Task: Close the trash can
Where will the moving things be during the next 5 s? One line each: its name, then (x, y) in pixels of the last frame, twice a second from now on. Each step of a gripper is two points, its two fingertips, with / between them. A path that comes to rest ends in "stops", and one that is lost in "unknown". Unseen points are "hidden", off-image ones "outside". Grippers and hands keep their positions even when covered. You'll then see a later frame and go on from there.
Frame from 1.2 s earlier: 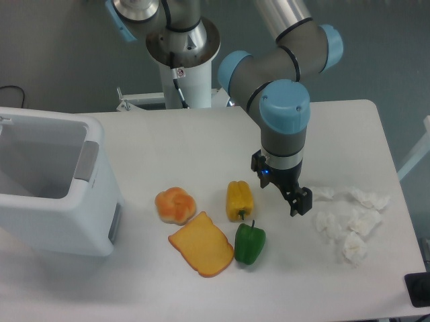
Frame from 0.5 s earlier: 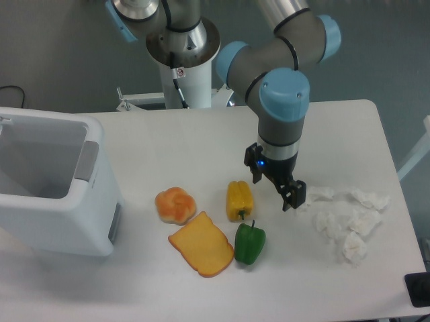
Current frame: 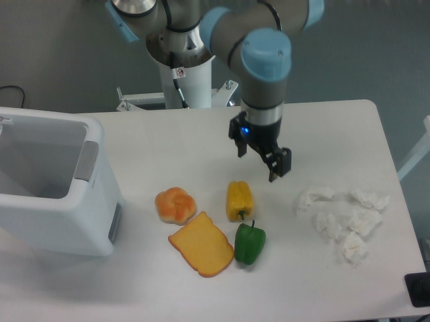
gripper: (272, 177)/(243, 154) (225, 139)/(191, 120) (148, 124)/(111, 106) (97, 107)/(58, 86) (38, 99)/outside (2, 89)/outside outside outside outside (20, 115)/outside (59, 120)/(7, 102)

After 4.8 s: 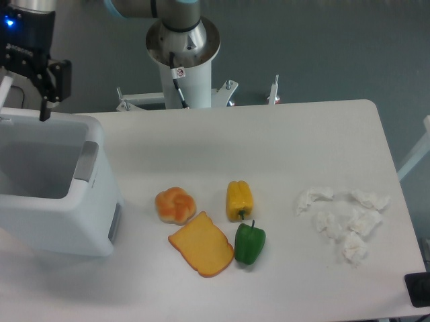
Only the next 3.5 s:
white trash can lid: (1, 101) (16, 140) (30, 153) (35, 156) stops
gripper: (41, 120)/outside (81, 130)/(29, 114) (99, 163)/(49, 151) (117, 170)/(67, 159) (118, 173)/(69, 163) (125, 172)/(74, 162) (215, 179)/(163, 171) (311, 202)/(268, 188)

